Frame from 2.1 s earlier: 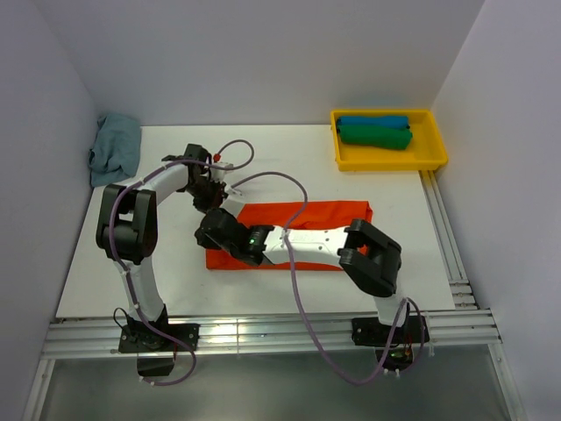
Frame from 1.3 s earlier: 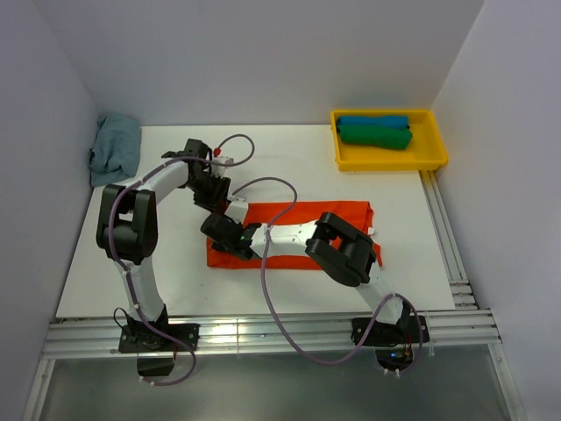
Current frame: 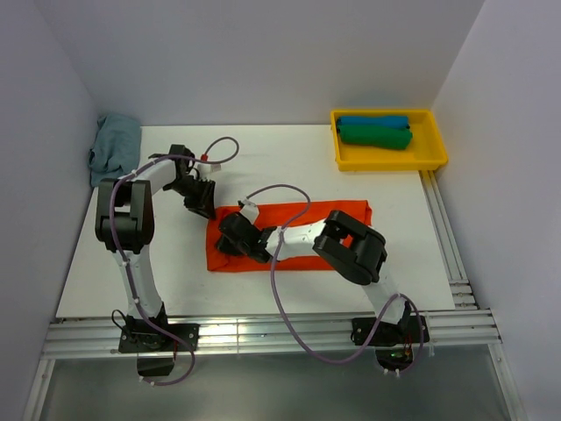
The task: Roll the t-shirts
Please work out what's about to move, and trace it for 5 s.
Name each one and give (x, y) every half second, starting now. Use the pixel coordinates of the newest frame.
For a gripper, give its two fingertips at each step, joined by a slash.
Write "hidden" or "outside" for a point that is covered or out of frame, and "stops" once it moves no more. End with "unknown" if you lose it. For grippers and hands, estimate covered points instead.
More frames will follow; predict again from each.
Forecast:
robot's left gripper: (213, 218)/(216, 218) (214, 217)/(214, 217) (216, 218)/(216, 218) (215, 218)/(215, 218) (214, 219)/(214, 219) (214, 217)/(214, 217) (213, 216)/(215, 216) (209, 200)/(224, 202) (210, 216)/(223, 218) (220, 221)/(227, 221) (227, 224)/(227, 224)
robot's right gripper: (217, 246)/(217, 246) (216, 250)/(218, 251) (202, 228)/(208, 228) (206, 235)/(216, 234) (206, 238)/(218, 237) (206, 239)/(217, 238) (213, 240)/(214, 240) (220, 244)/(220, 244) (222, 237)/(222, 237) stops

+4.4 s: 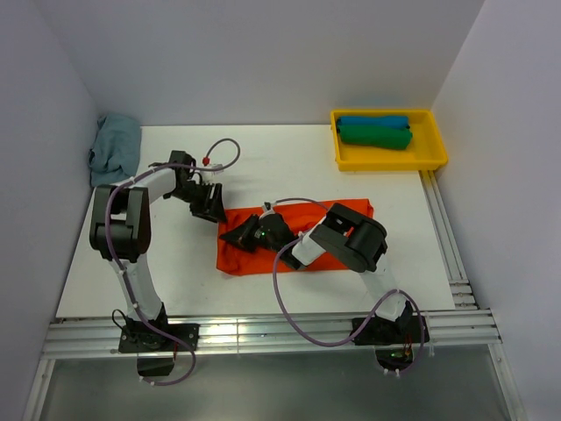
robot's left gripper: (218, 221)/(227, 221) (227, 224)/(227, 224) (224, 225)/(224, 225) (223, 225)/(223, 225) (223, 226)/(223, 226) (224, 226)/(224, 226) (223, 223)/(230, 225) (222, 211)/(235, 213) (230, 230)/(238, 230) (236, 231)/(236, 231) (234, 231)/(234, 231)
robot's right gripper: (222, 236)/(222, 236) (223, 238)/(225, 240) (215, 229)/(225, 232) (207, 235)/(218, 235) (213, 241)/(224, 240) (219, 244)/(226, 243) (231, 248)/(231, 248) (234, 245)/(234, 245) (233, 242)/(233, 242) (228, 236)/(233, 242) (234, 247)/(244, 250)

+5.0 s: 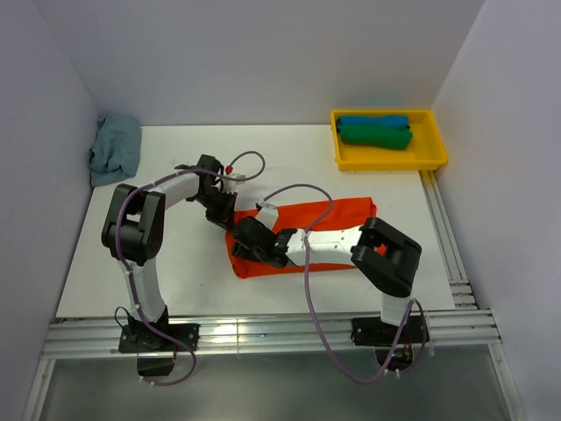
robot's left gripper: (233, 231)/(233, 231) (233, 231)/(233, 231) (232, 231)/(232, 231) (232, 231)/(232, 231) (231, 229)/(231, 229) (231, 229)/(231, 229) (231, 229)/(231, 229) (231, 227)/(235, 228) (231, 206)/(244, 209) (231, 230)/(241, 231) (243, 231)/(243, 232)
robot's right gripper: (234, 248)/(244, 250) (232, 258)/(244, 259) (237, 268)/(238, 268) (232, 268)/(240, 271) (224, 245)/(236, 246) (222, 244)/(232, 243) (225, 250)/(235, 248) (232, 252)/(234, 251) (241, 254)/(242, 254) stops

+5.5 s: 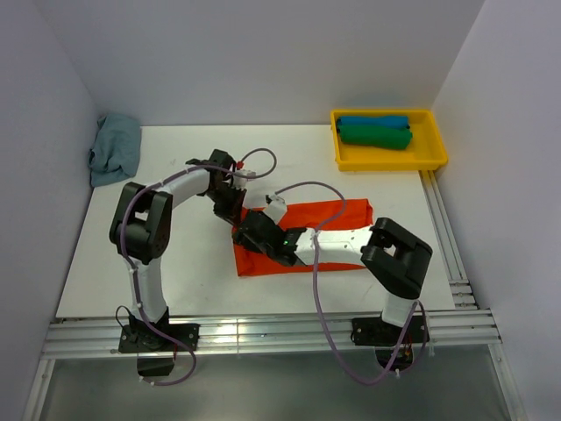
robot's left gripper: (240, 227)/(240, 227) (240, 228)/(240, 228) (240, 228)/(240, 228) (241, 229)/(241, 229) (241, 229)/(241, 229) (243, 220)/(253, 223) (237, 218)/(248, 219) (246, 229)/(251, 230) stops
robot's right gripper: (234, 235)/(245, 239) (231, 241)/(242, 241) (234, 245)/(245, 243) (238, 252)/(249, 250) (245, 258)/(250, 258) (251, 259)/(253, 260) (252, 261)/(253, 262) (250, 260)/(250, 261) (245, 249)/(254, 255) (244, 238)/(256, 240) (239, 243)/(250, 242)

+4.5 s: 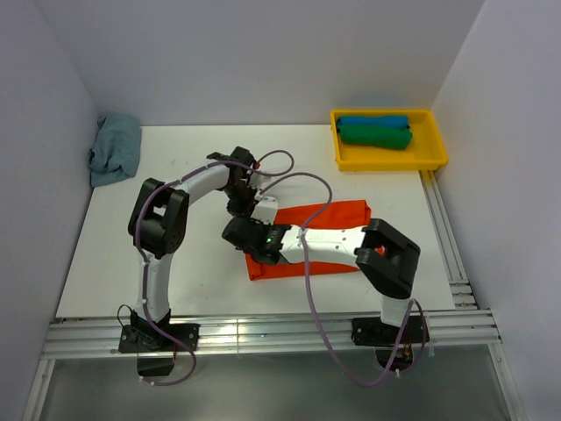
robot's left gripper: (250, 227)/(250, 227) (250, 227)/(250, 227) (250, 228)/(250, 228) (249, 214)/(260, 218) (245, 219)/(255, 221) (253, 222)/(260, 223) (257, 217)/(258, 217) (255, 221)/(255, 221) (254, 222)/(255, 222) (255, 222)/(255, 222) (255, 215)/(263, 218)
robot's right gripper: (243, 238)/(255, 240) (240, 243)/(251, 242) (249, 250)/(258, 249) (257, 250)/(259, 250) (256, 246)/(258, 247) (252, 248)/(253, 249) (246, 235)/(257, 240) (248, 239)/(262, 240) (244, 241)/(257, 239) (247, 248)/(259, 246) (258, 251)/(263, 251)

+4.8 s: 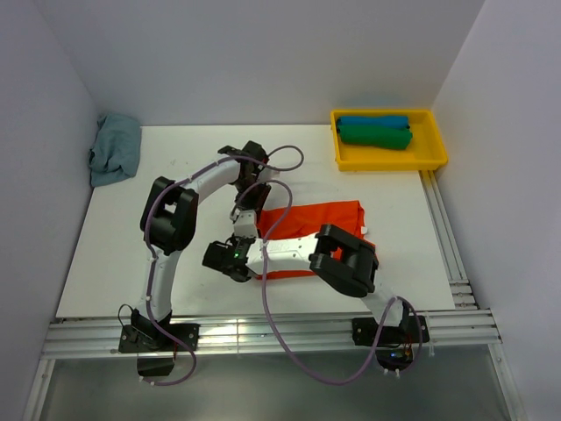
robot's left gripper: (254, 220)/(258, 222) (250, 202)/(262, 204) (249, 221)/(259, 223) (257, 225)/(260, 226) (256, 222)/(256, 222) (256, 222)/(257, 223) (256, 222)/(257, 223) (256, 222)/(257, 223) (256, 222)/(257, 223) (256, 209)/(267, 213) (252, 221)/(263, 224)
robot's right gripper: (254, 250)/(262, 249) (263, 250)/(266, 251) (258, 246)/(259, 247) (256, 246)/(257, 248) (244, 238)/(255, 241) (252, 242)/(266, 242) (251, 250)/(266, 248) (244, 241)/(257, 239) (250, 246)/(261, 244) (260, 248)/(264, 249) (265, 248)/(267, 249)

